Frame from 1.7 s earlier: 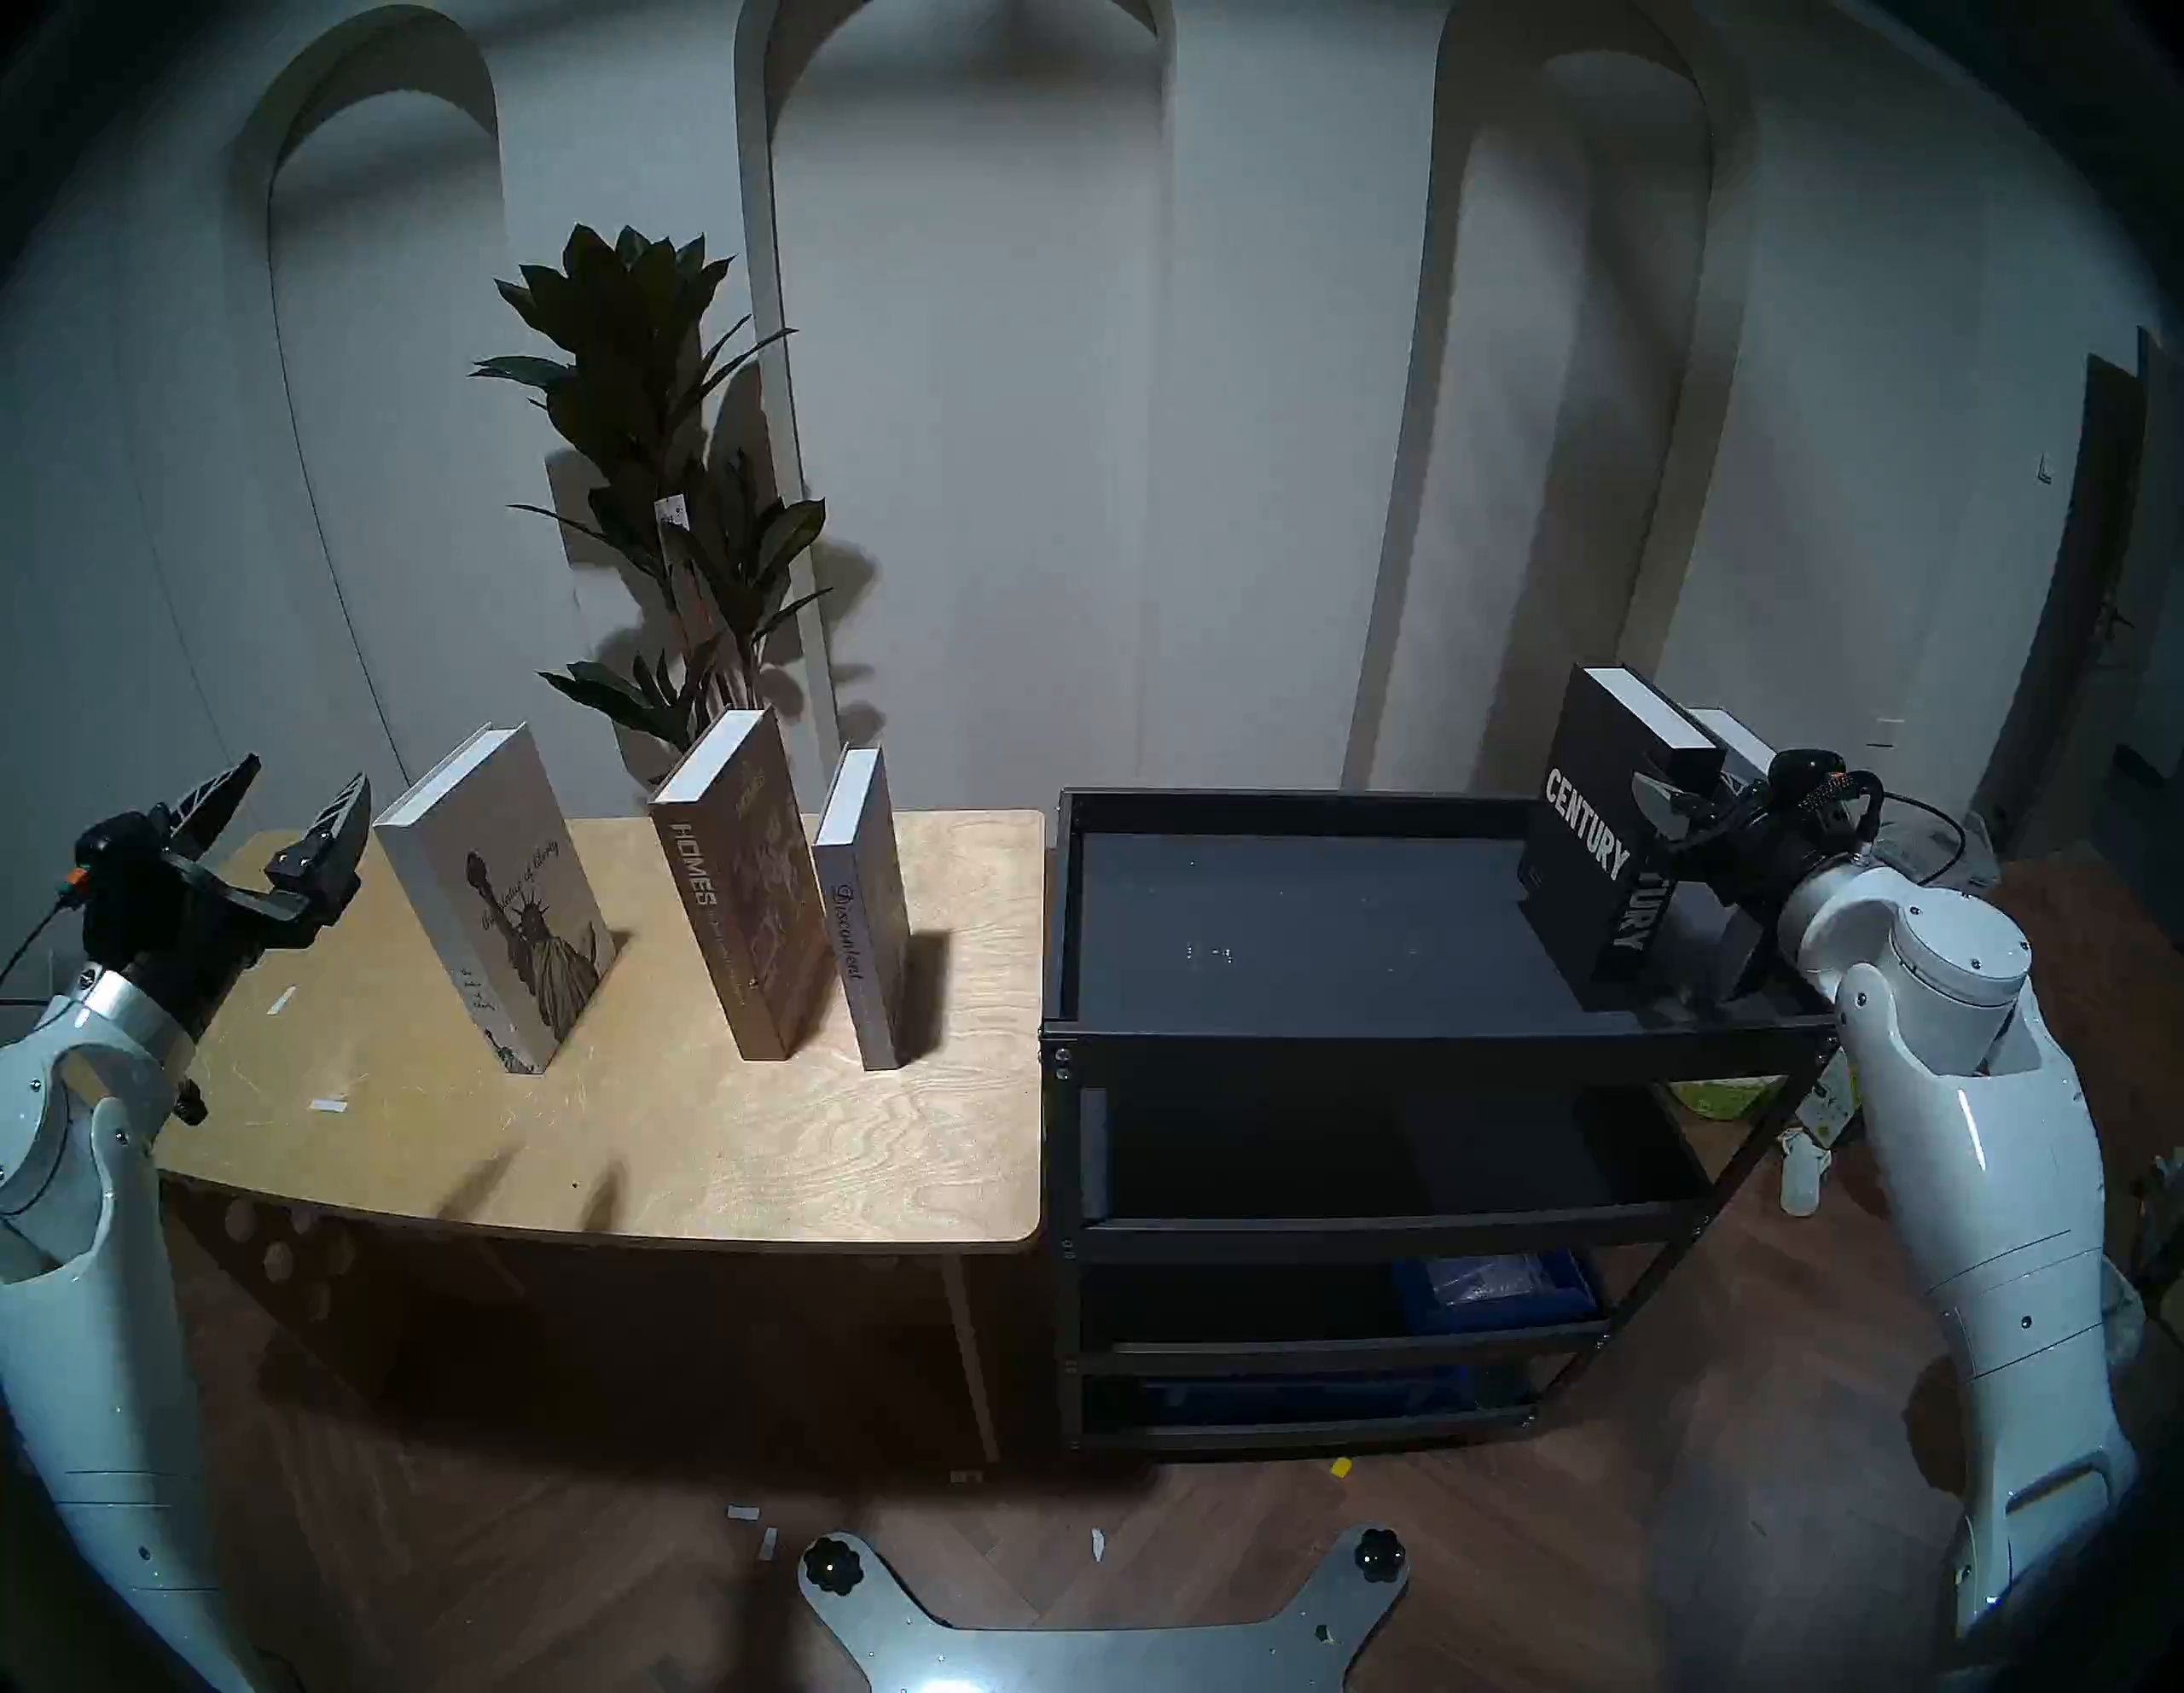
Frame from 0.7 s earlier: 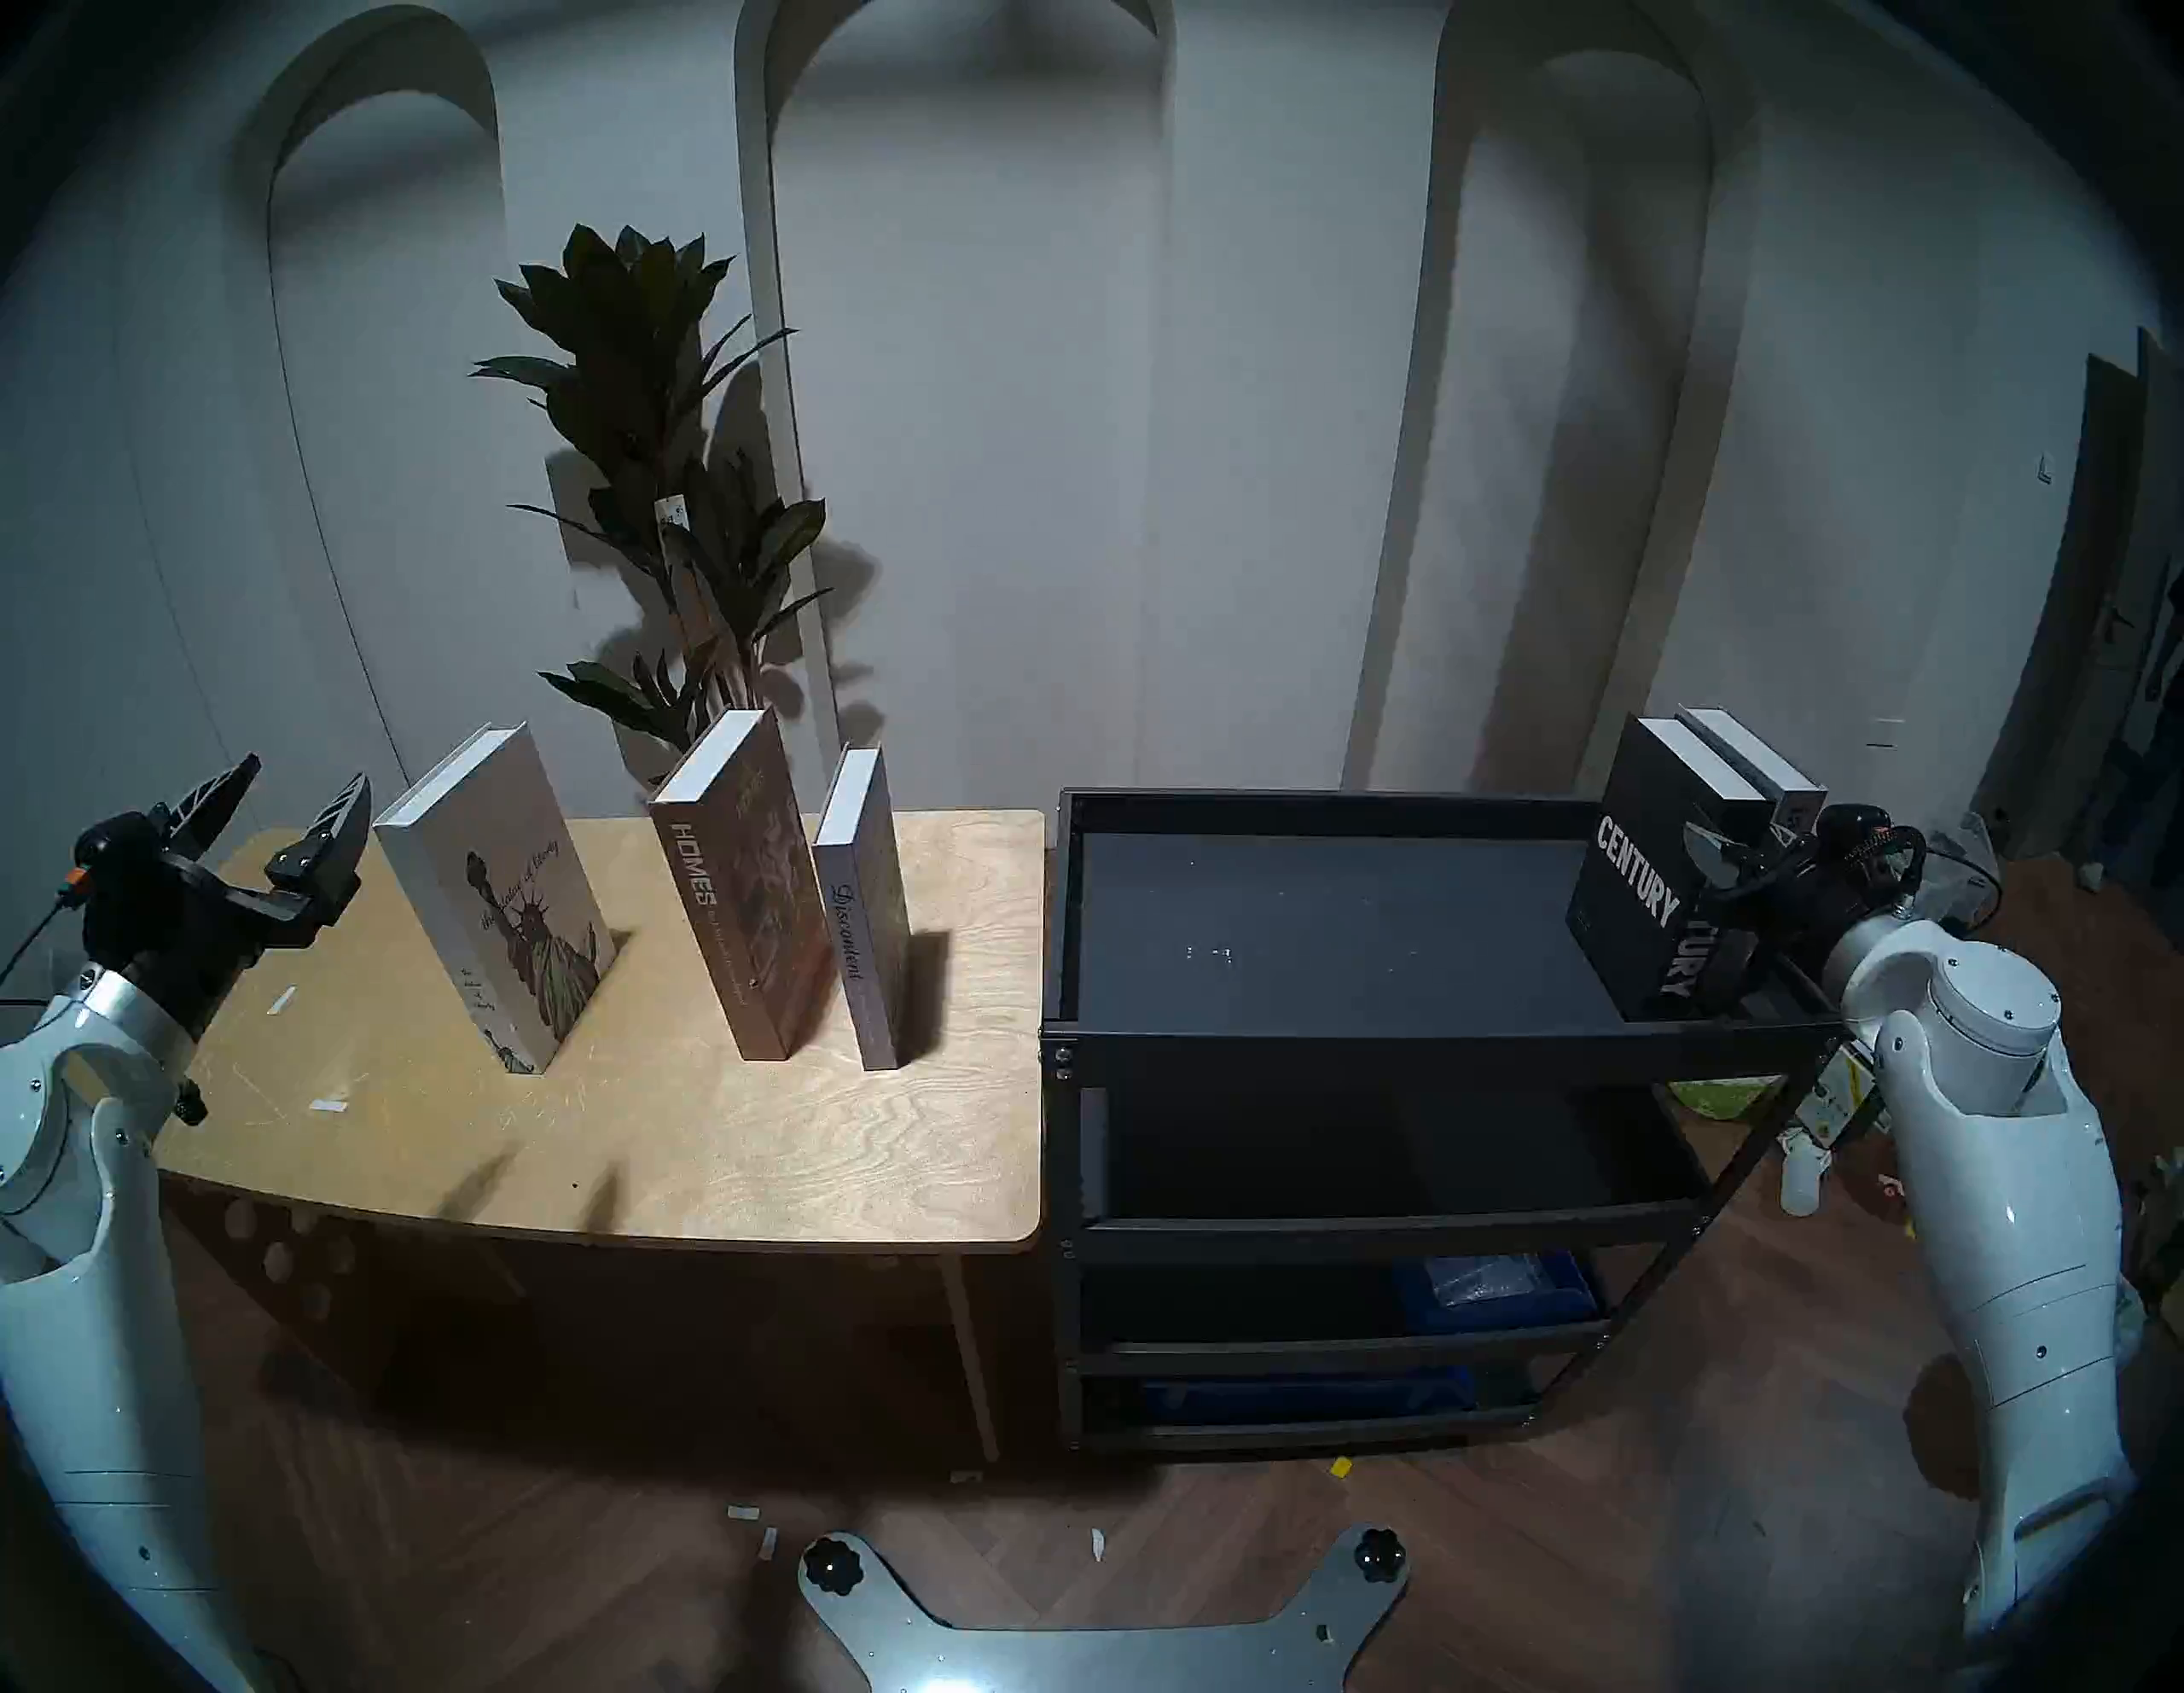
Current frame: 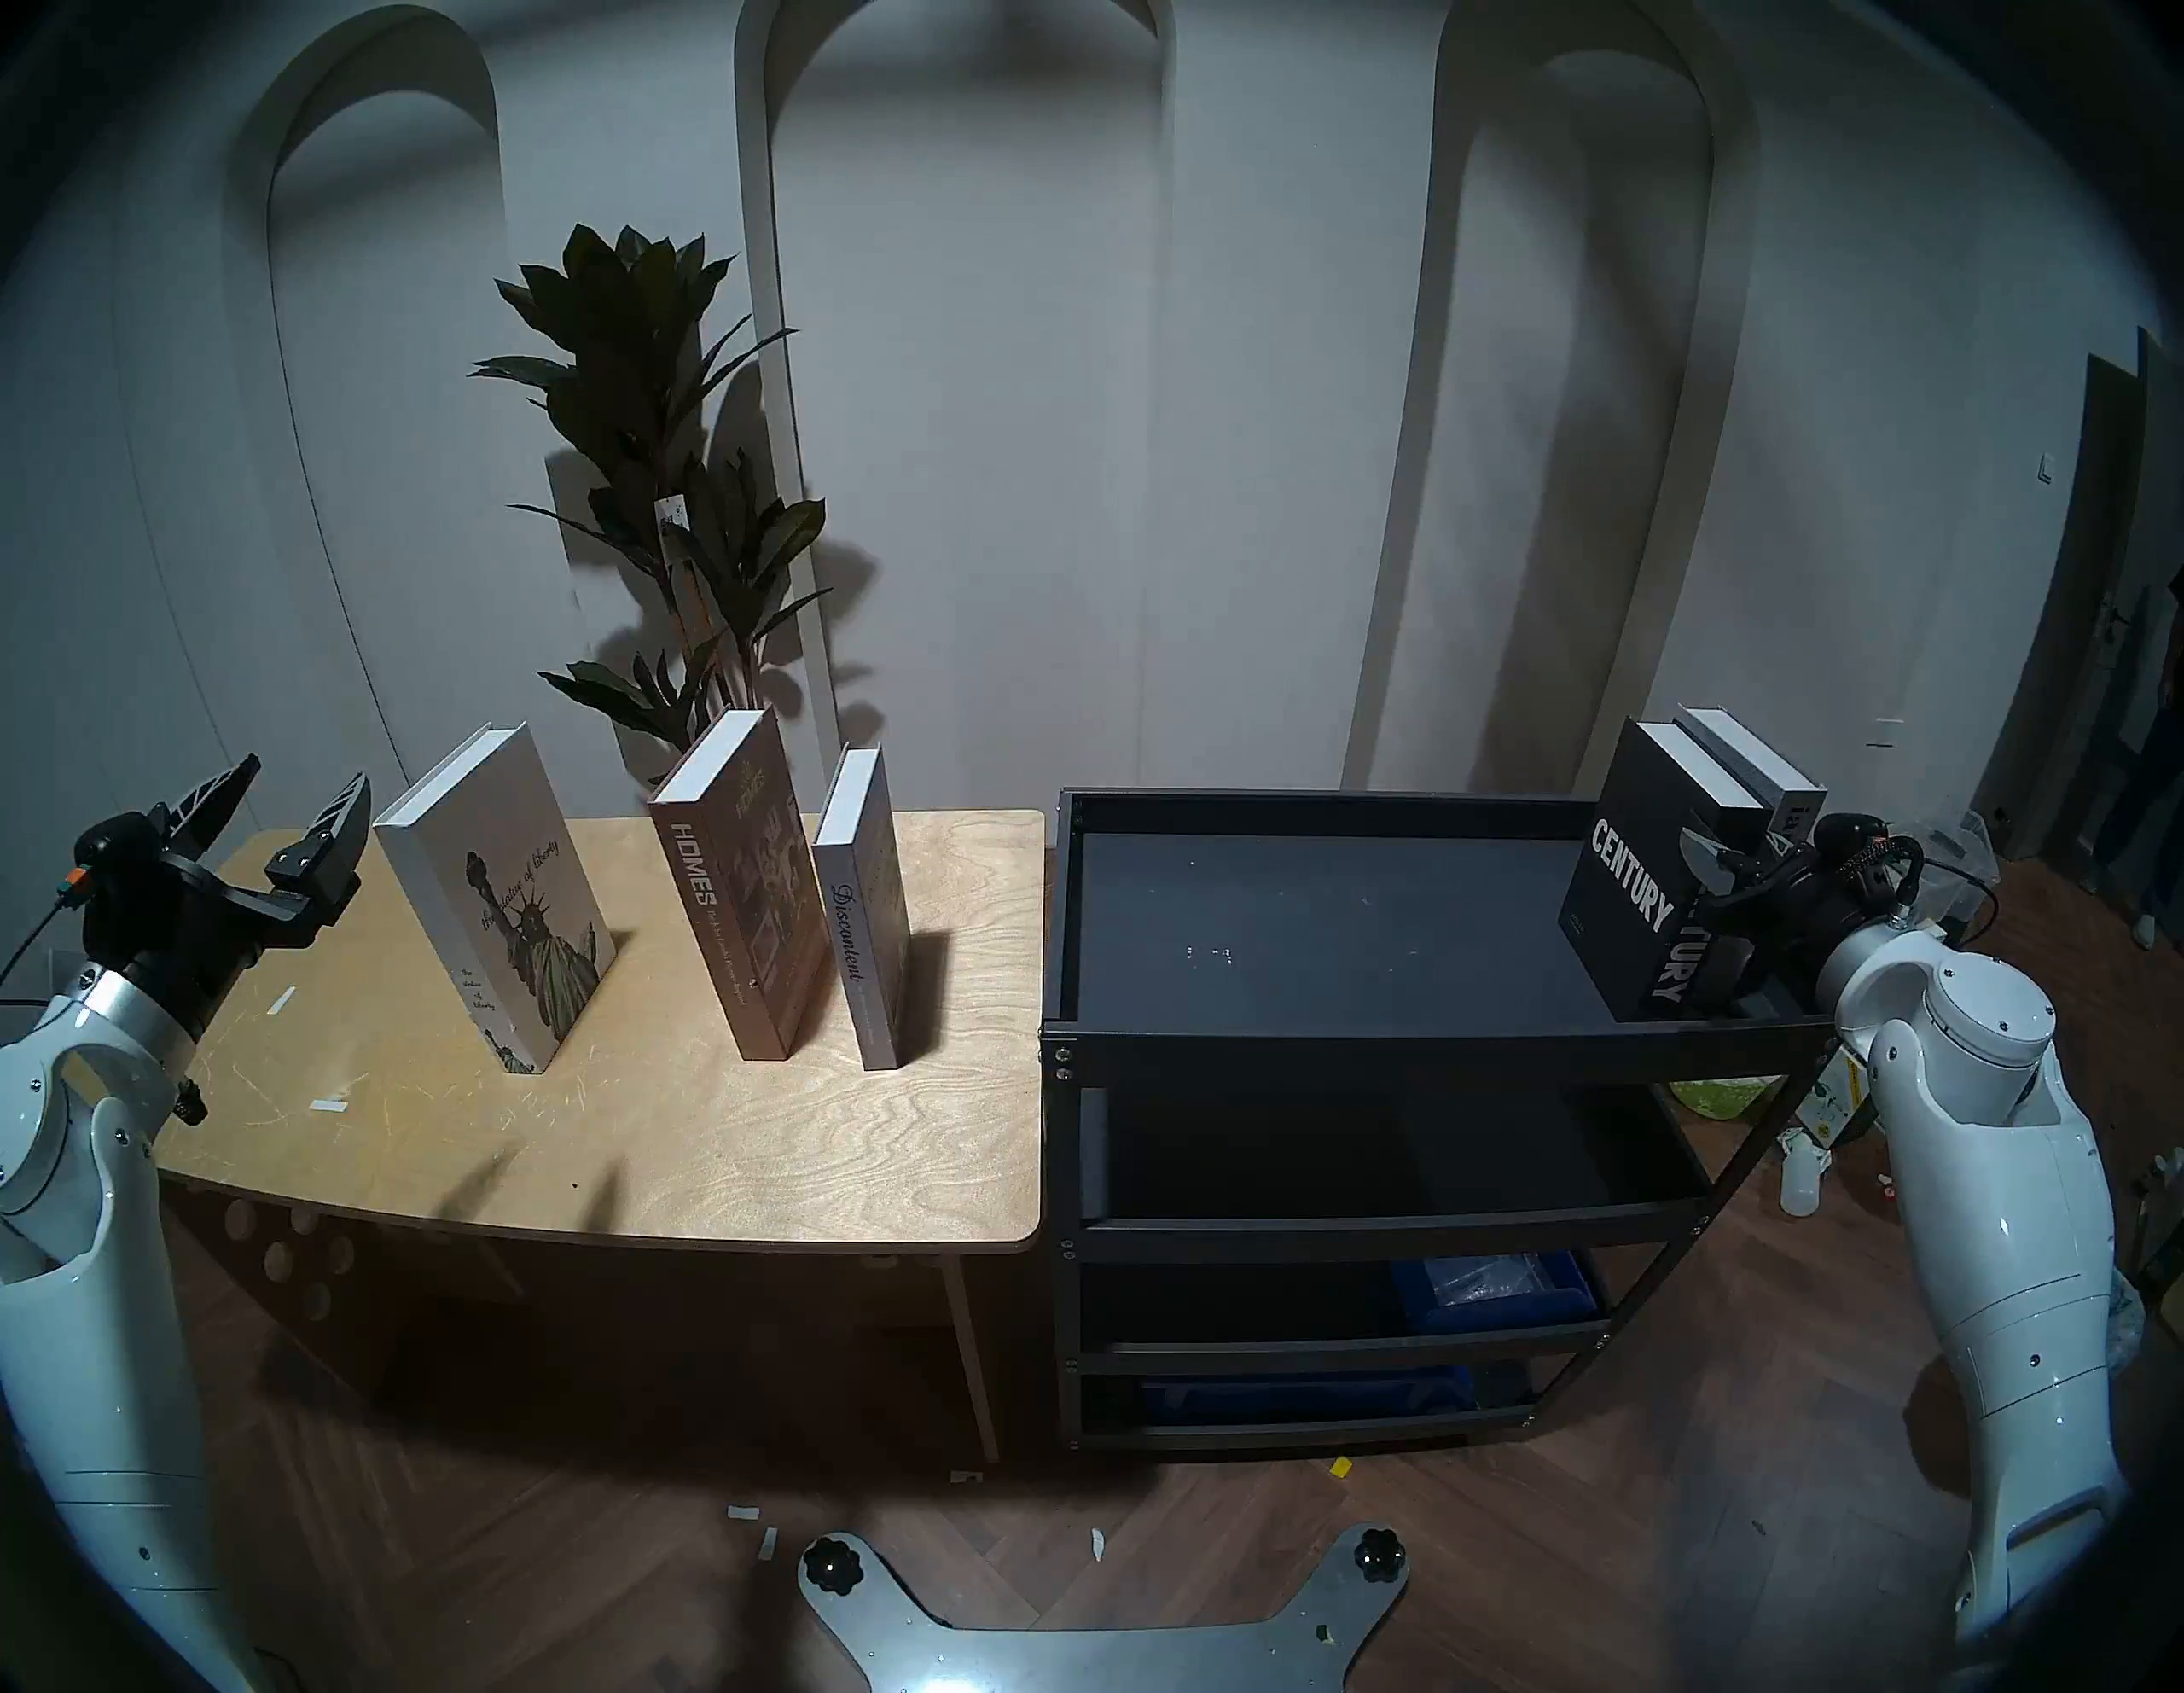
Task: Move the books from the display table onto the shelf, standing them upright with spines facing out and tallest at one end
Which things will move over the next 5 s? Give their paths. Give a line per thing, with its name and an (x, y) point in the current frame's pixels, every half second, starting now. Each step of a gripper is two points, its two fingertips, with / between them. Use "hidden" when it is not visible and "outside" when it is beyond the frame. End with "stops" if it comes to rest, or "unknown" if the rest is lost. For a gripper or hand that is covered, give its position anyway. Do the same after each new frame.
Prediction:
robot's right gripper: (1707, 821)/(1674, 825) (1719, 822)/(1685, 825) (1726, 822)/(1683, 827) (1746, 819)/(1668, 827) (1818, 780)/(1729, 787) (1858, 686)/(1772, 685) (1629, 737)/(1548, 737) (1470, 824)/(1382, 813) (1319, 843)/(1221, 831) (1149, 843)/(1038, 846) (991, 852)/(868, 876)

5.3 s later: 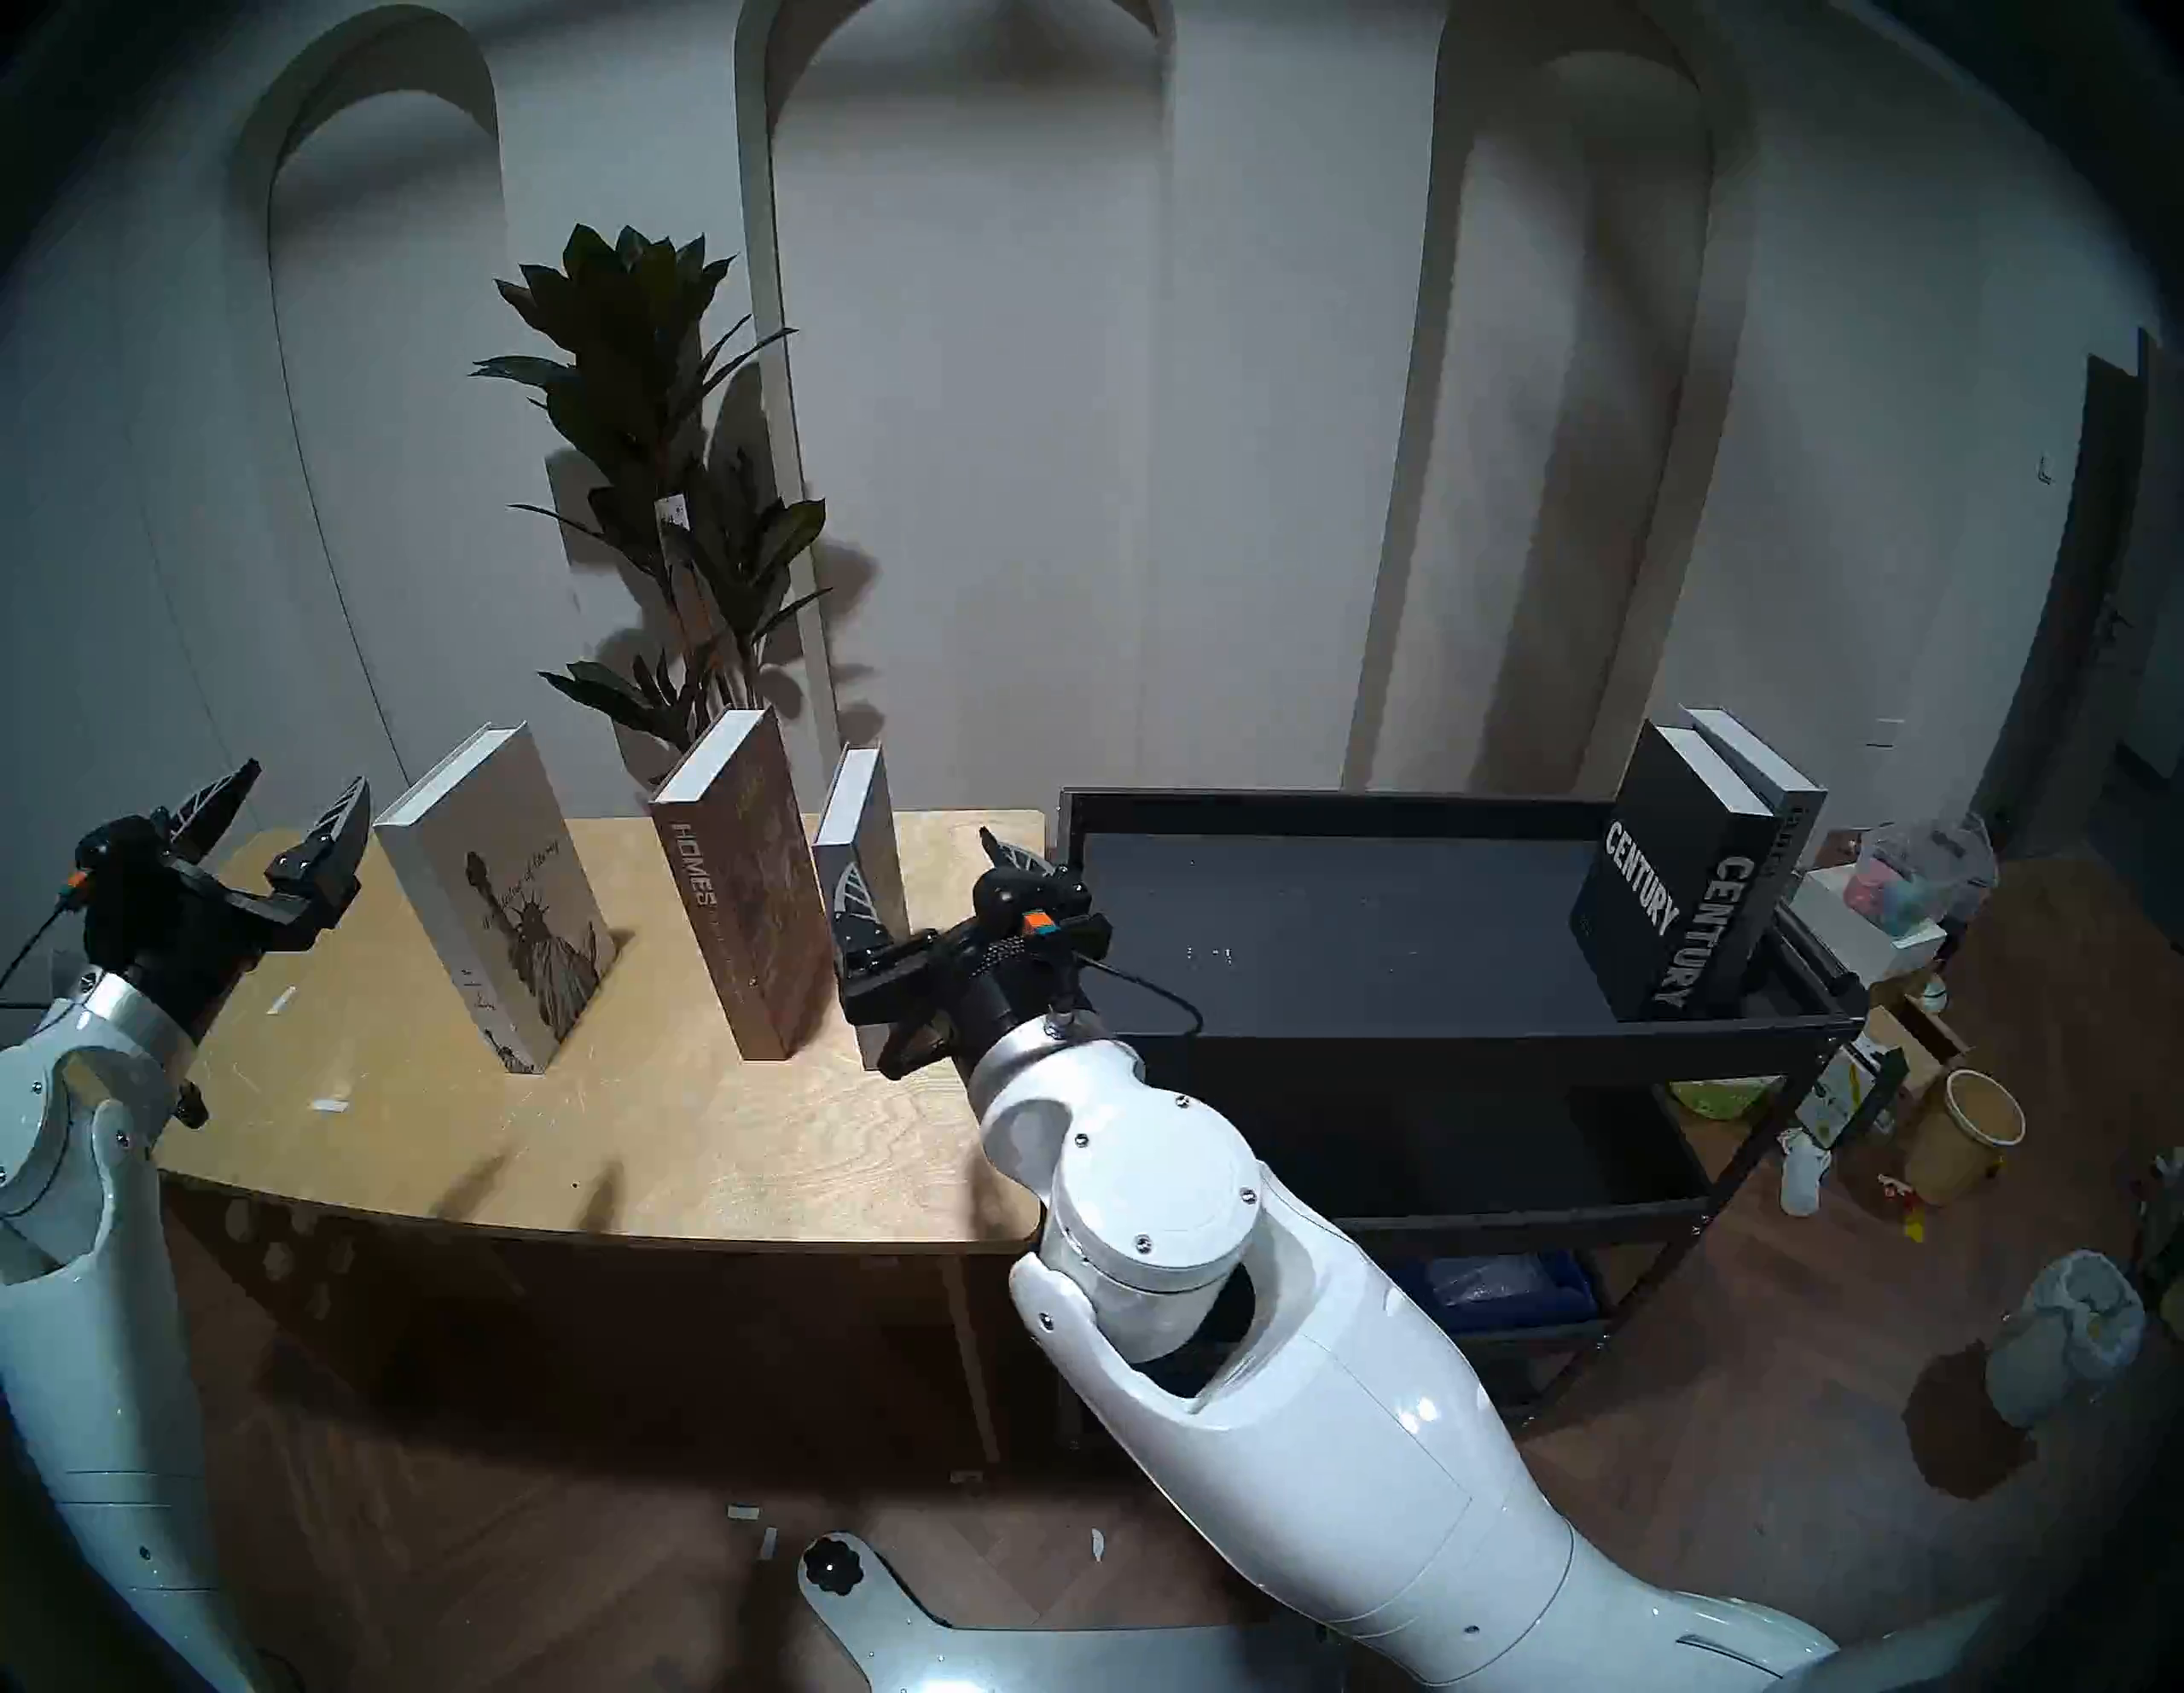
thin lavender-gray book: (863, 905) (863, 905) (863, 905) (863, 905) (863, 905) (863, 905) (863, 905) (863, 905) (878, 856) (896, 796) (914, 736)
robot's right gripper: (966, 850)/(843, 876) (965, 850)/(844, 861) (943, 839)/(820, 834) (940, 838)/(821, 817) (900, 783)/(781, 761) (913, 790)/(800, 784) (894, 805)/(785, 805) (883, 825)/(777, 829) (885, 835)/(784, 841) (863, 812)/(832, 812) (908, 700)/(874, 698)

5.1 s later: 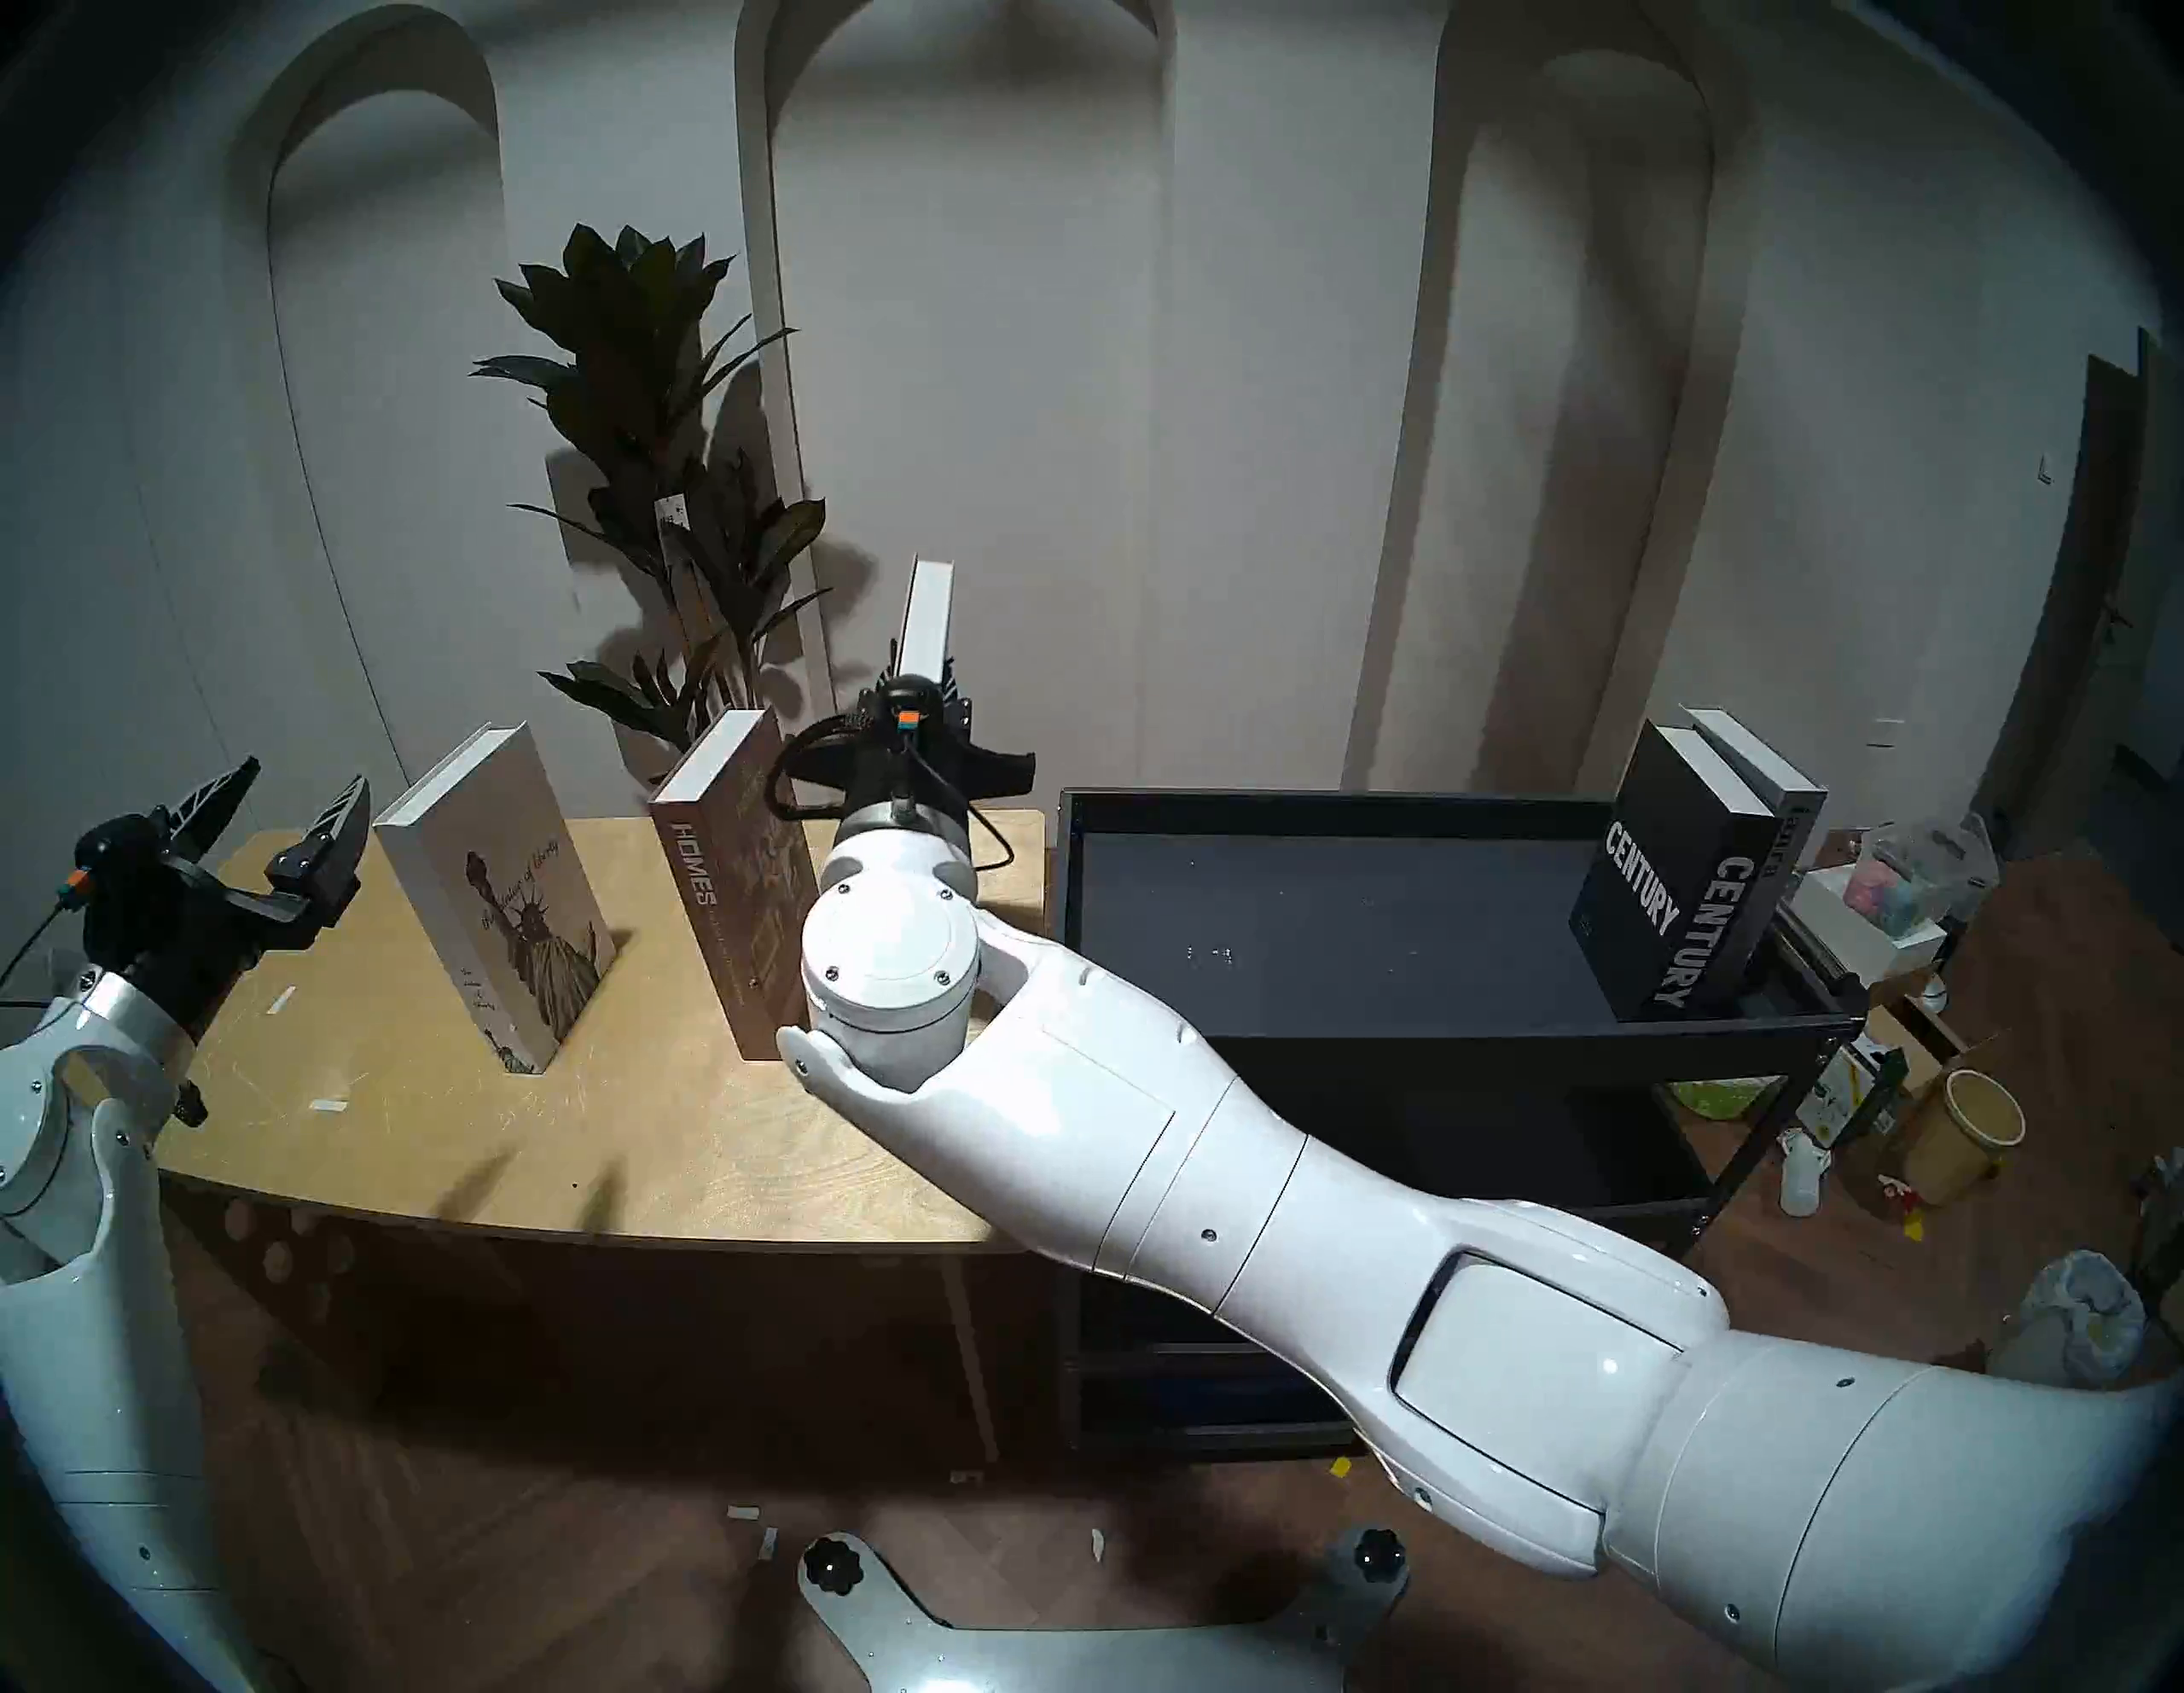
thin lavender-gray book: (918, 724) (1050, 619) (1219, 614) (1335, 639) (1409, 669) (1423, 737) (1472, 786) (1502, 799) (1524, 804) (1552, 817) (1584, 836)
robot's right gripper: (920, 669)/(886, 666) (1052, 563)/(1017, 554) (1225, 571)/(1190, 561) (1374, 591)/(1338, 581) (1448, 587)/(1416, 579) (1459, 627)/(1428, 626) (1496, 671)/(1469, 673) (1523, 677)/(1496, 681) (1543, 726)/(1515, 730) (1595, 731)/(1567, 735) (1623, 748)/(1596, 752)

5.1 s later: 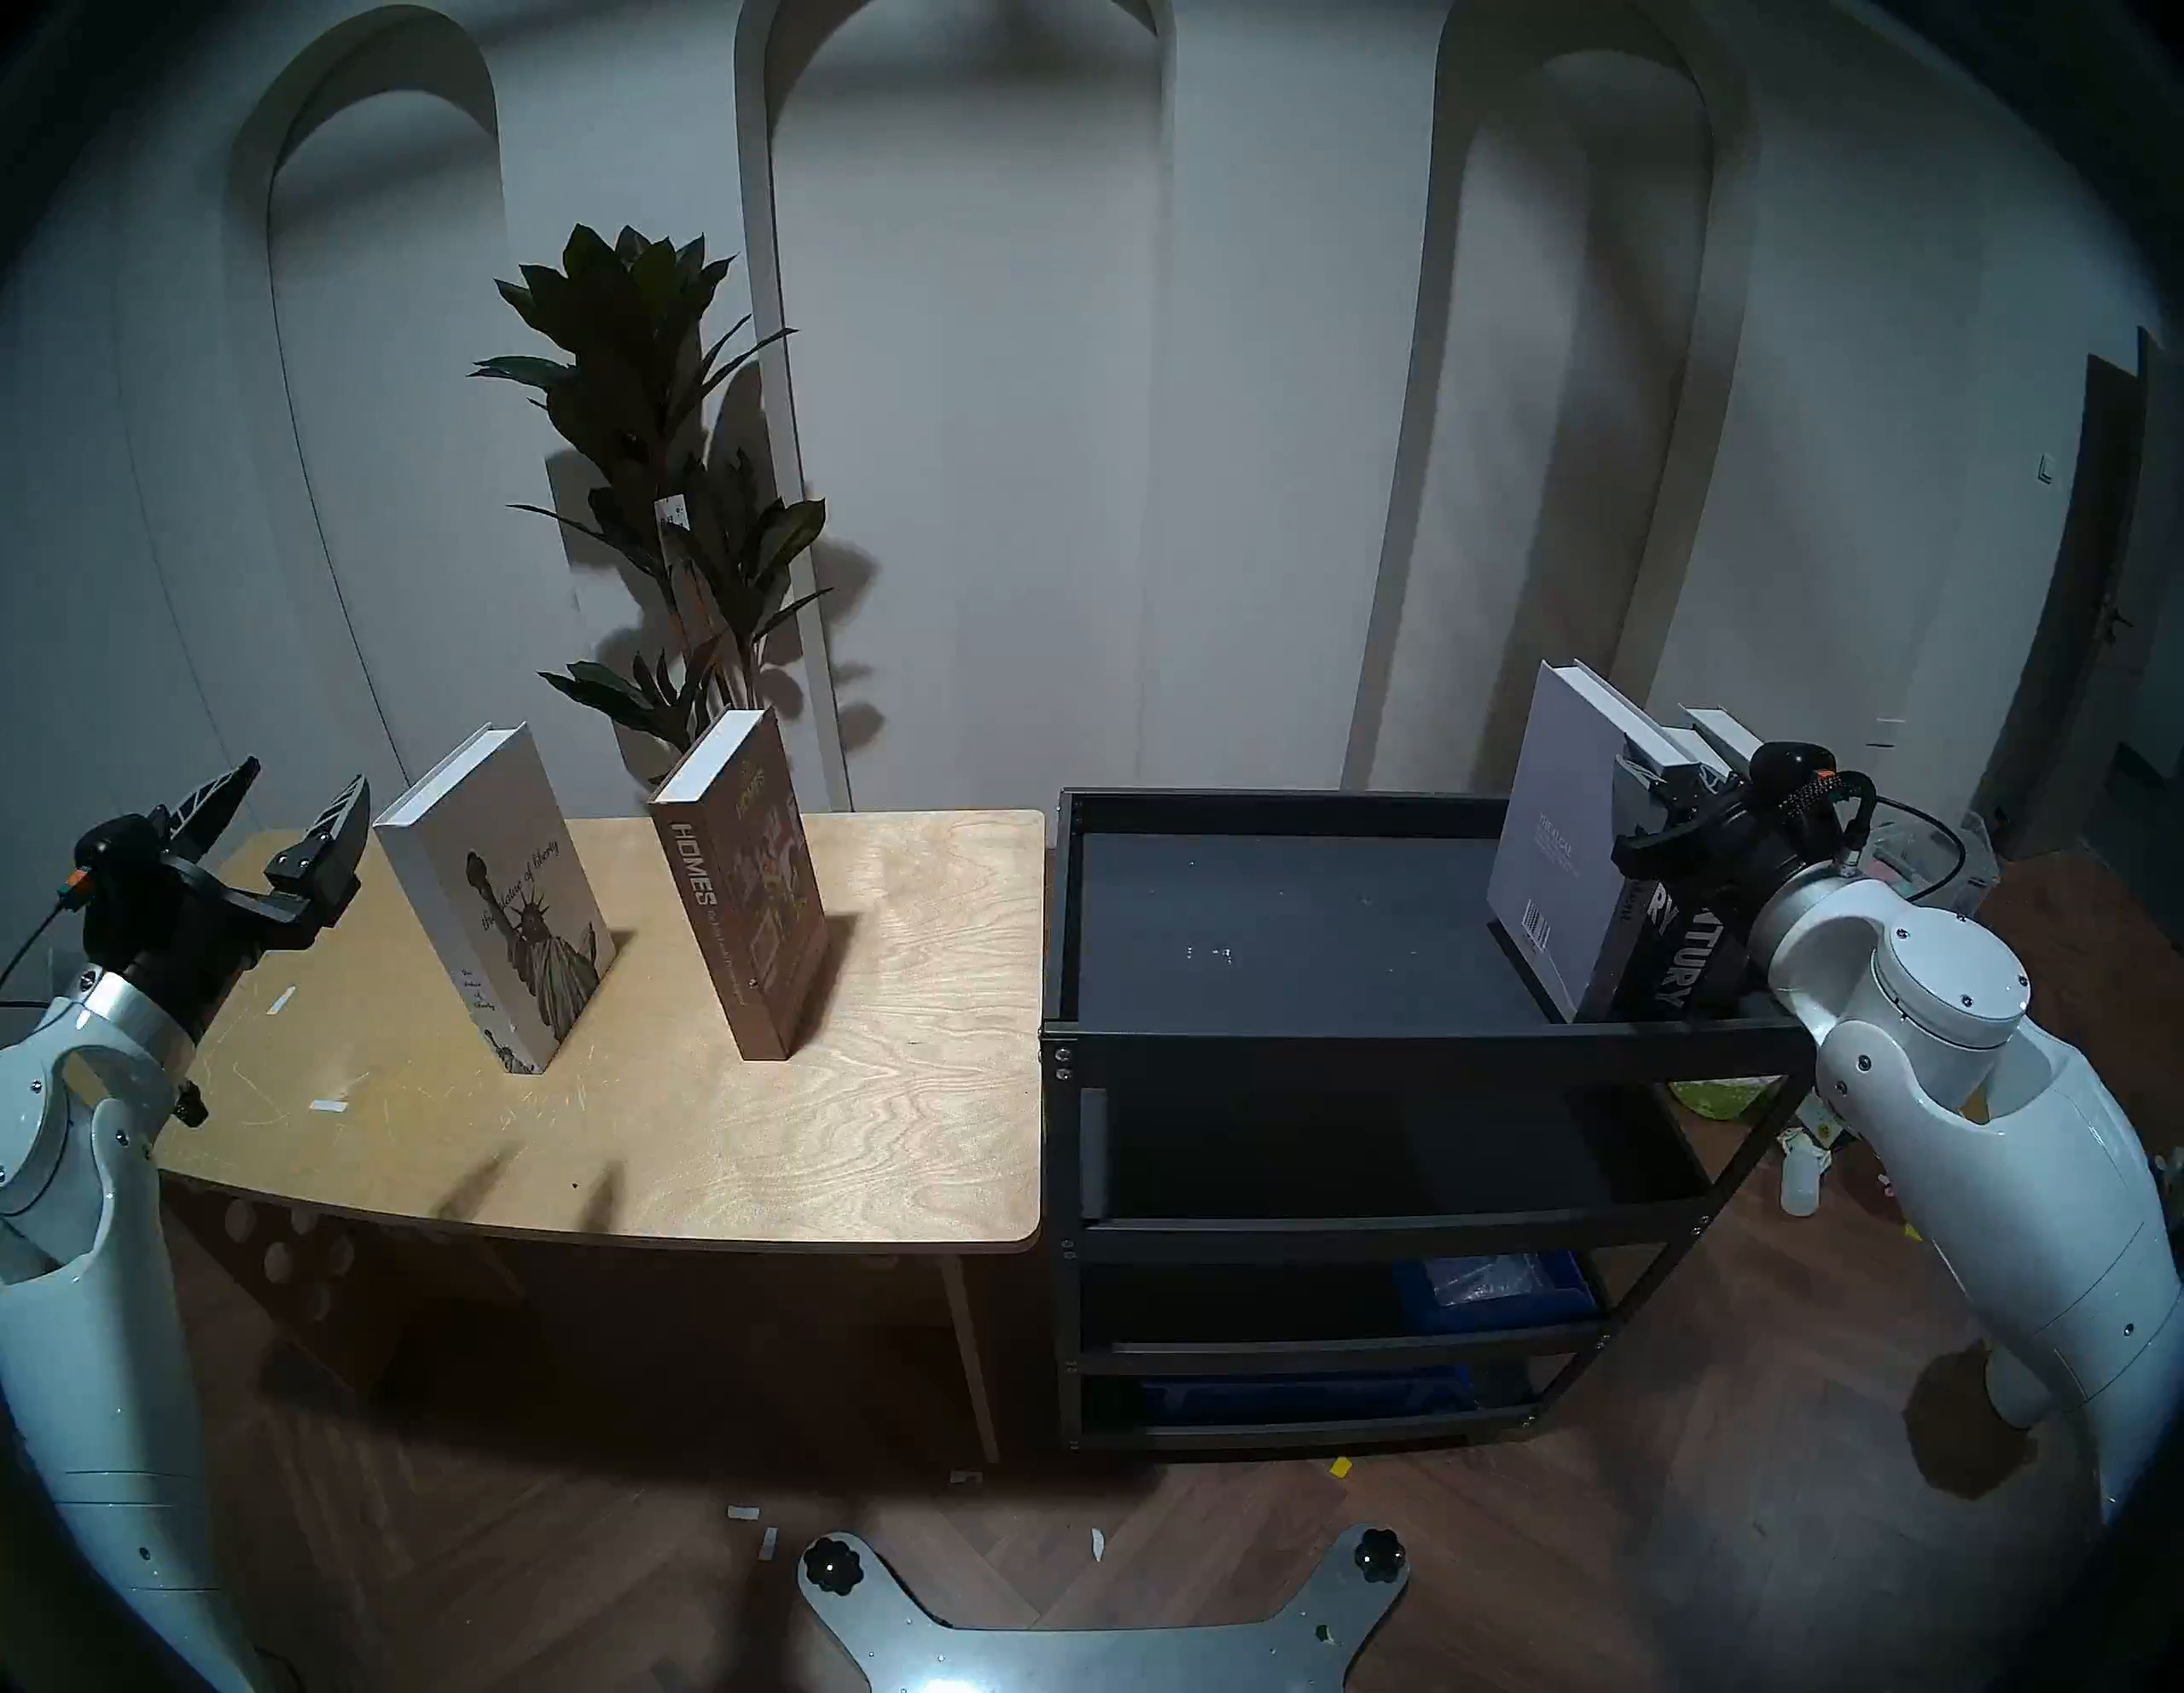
robot's left gripper: (240, 771)/(341, 786) (240, 771)/(341, 786) (240, 771)/(341, 786) (240, 771)/(341, 786) (240, 771)/(341, 786) (240, 771)/(341, 786) (240, 771)/(341, 786) (240, 771)/(341, 786) (240, 771)/(341, 786) (245, 775)/(346, 790) (259, 864)/(344, 881)
robot's right gripper: (1629, 753)/(1603, 756) (1632, 800)/(1606, 801) (1654, 801)/(1629, 802) (1640, 794)/(1614, 796) (1659, 788)/(1627, 789) (1674, 799)/(1637, 800) (1694, 793)/(1627, 795) (1720, 775)/(1653, 775) (1796, 621)/(1735, 615) (1597, 757)/(1531, 754) (1503, 922)/(1427, 920)

